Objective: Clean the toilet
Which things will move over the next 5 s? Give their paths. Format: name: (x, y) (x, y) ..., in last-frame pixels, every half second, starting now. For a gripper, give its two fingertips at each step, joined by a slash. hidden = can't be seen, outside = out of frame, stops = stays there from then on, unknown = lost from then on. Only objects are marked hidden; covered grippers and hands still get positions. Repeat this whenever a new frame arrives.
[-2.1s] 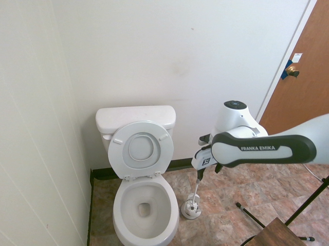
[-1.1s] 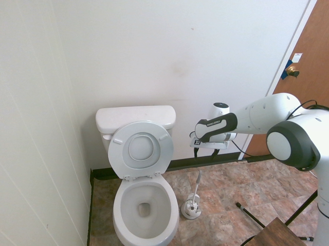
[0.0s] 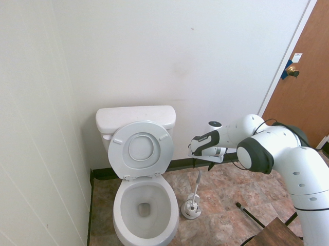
white toilet brush: (195, 194) (195, 194) (195, 194) (195, 194) (195, 193) (197, 195) (200, 196) (205, 187) (203, 170) (187, 170) (167, 182)
robot gripper: (194, 169)/(208, 171) (192, 176)/(206, 179) (192, 177)/(204, 180) (193, 178)/(202, 180) (196, 179)/(201, 179) (199, 182)/(203, 182) (203, 186)/(206, 186) (208, 177)/(212, 178) (208, 158)/(212, 159) (192, 157)/(196, 158) (172, 170)/(176, 171)

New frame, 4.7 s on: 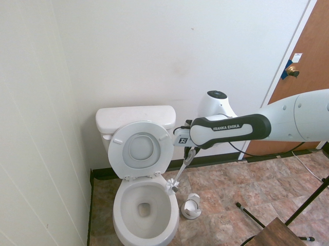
white toilet brush: (180, 172) (161, 186) (153, 188) (141, 188) (139, 197) (149, 205) (158, 205) (151, 198) (143, 191) (151, 185) (169, 171)
robot gripper: (185, 159)/(190, 160) (166, 175)/(170, 175) (156, 181)/(159, 181) (141, 181)/(146, 182) (139, 191)/(143, 191) (150, 202)/(154, 203) (160, 203)/(164, 204) (153, 194)/(157, 194) (145, 185)/(149, 185) (153, 179)/(157, 180) (172, 162)/(177, 163)

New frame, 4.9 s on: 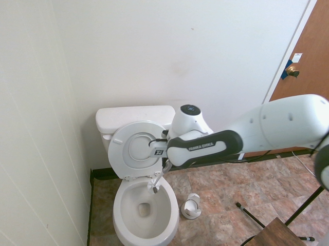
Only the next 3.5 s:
white toilet brush: (160, 176) (191, 157) (209, 161) (211, 176) (208, 184) (202, 188) (198, 190) (196, 192)
robot gripper: (163, 169)/(168, 170) (197, 145)/(201, 147) (214, 150)/(218, 151) (214, 163)/(218, 165) (210, 172)/(214, 173) (205, 174)/(209, 175) (200, 176)/(203, 177) (197, 177)/(200, 178)

